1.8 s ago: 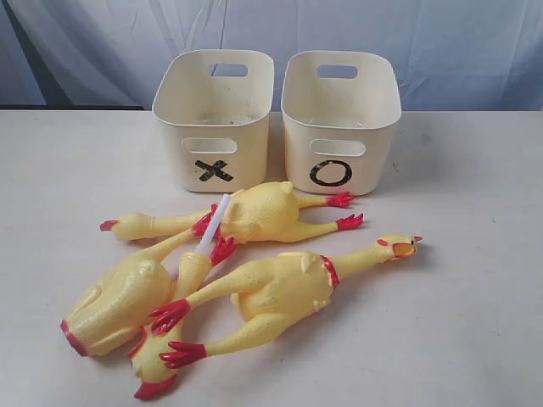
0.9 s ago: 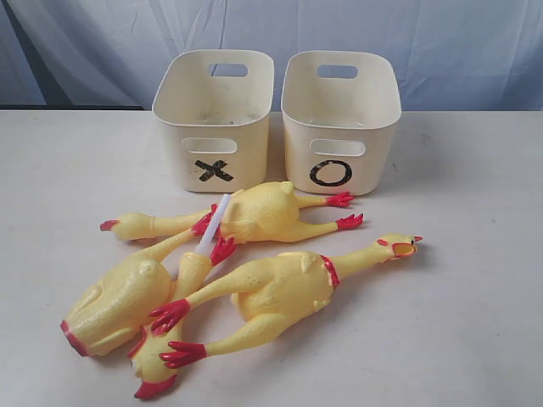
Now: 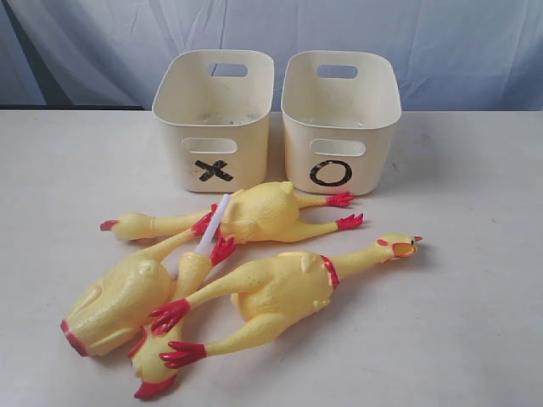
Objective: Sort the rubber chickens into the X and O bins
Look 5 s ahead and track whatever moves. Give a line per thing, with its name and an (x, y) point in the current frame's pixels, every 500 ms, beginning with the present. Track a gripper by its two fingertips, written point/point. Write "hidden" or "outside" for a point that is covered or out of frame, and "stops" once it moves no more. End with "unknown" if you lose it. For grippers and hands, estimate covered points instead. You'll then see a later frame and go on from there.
robot's left gripper: outside outside outside outside outside outside outside (33, 291)/(34, 290) (32, 322)/(32, 321) (33, 334)/(33, 334) (18, 353)/(45, 323)

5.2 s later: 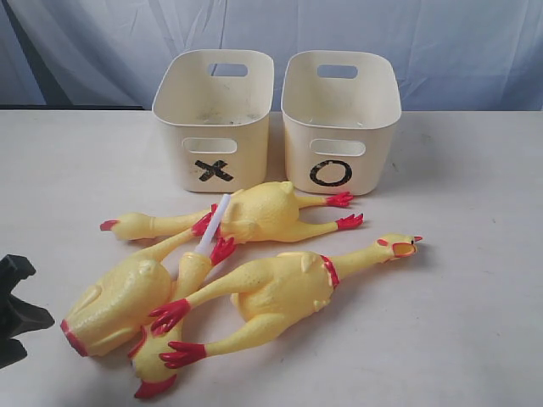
robot's left gripper: (18, 348)/(45, 316) (21, 354)/(46, 320) (23, 354)/(47, 319) (34, 351)/(57, 317) (44, 345)/(66, 312) (44, 342)/(66, 307) (48, 349)/(70, 314) (53, 339)/(74, 304) (57, 343)/(77, 309) (55, 337)/(74, 303) (55, 332)/(73, 298)

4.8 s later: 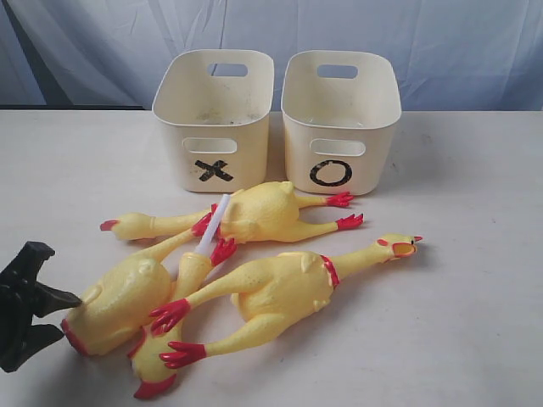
headless rubber chicken body: (130, 296) (132, 295) (134, 294) (136, 293) (123, 270) (104, 250) (87, 231) (68, 165) (85, 122) (103, 80) (127, 47)
robot's left gripper: (55, 332)/(73, 298) (65, 342)/(84, 308) (73, 337)/(84, 315) (68, 317)/(75, 304) (52, 275)/(57, 267) (42, 246)/(45, 239) (34, 220)/(39, 216) (5, 145)/(11, 144) outside (31, 39)/(38, 40) (70, 15)/(75, 16)

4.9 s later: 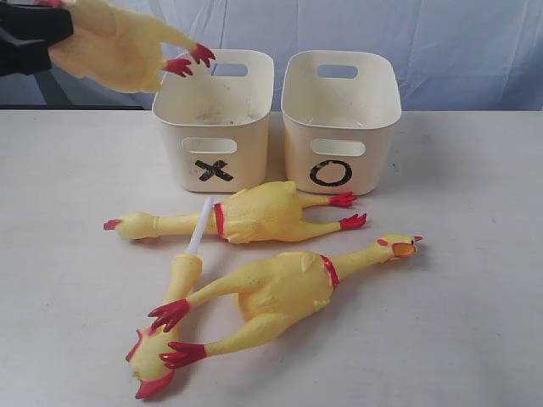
headless rubber chicken body: (117, 47) (167, 50) (191, 66) (208, 85) (210, 112) (210, 136) stops
robot's left gripper: (61, 16)/(67, 17) (118, 19)/(123, 21) (174, 35)/(178, 38) (191, 72)/(195, 75) (181, 59)/(211, 76) (171, 16)/(205, 34) (148, 40)/(176, 64) (109, 132)/(142, 143) (121, 238)/(156, 239) (134, 241)/(168, 240) (163, 255)/(199, 258)

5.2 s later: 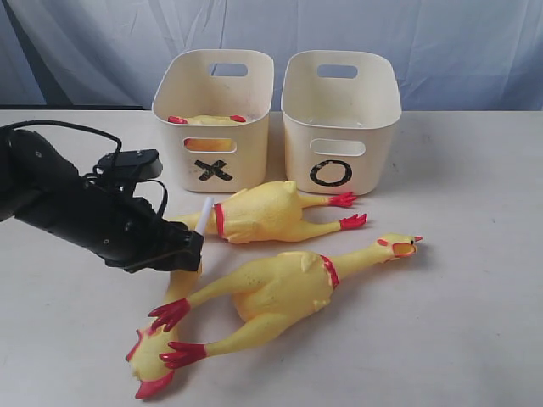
rubber chicken head with white tube: (170, 317) (170, 317) (169, 317) (168, 317) (161, 305) (147, 211) (151, 131) (168, 92) (186, 54) (200, 53) (212, 78)
robot's left gripper: (163, 261)/(199, 263) (163, 275)/(199, 277) (163, 276)/(199, 277) (180, 291)/(199, 291) (184, 291)/(200, 292) (168, 210)/(184, 214) (110, 33)/(132, 35) outside outside (212, 19)/(226, 24) (225, 50)/(237, 50)

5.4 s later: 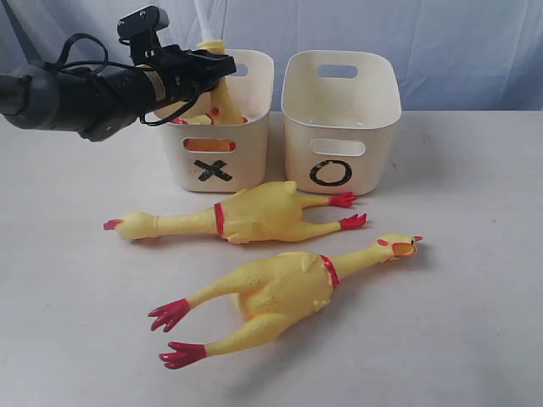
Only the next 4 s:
rubber chicken head with white tube: (222, 98) (237, 110) (246, 117) stops
robot's left gripper: (220, 69)/(232, 66) (196, 82)/(232, 73) (173, 28)/(204, 26) (117, 23)/(117, 23) (64, 41)/(64, 41) outside outside outside outside

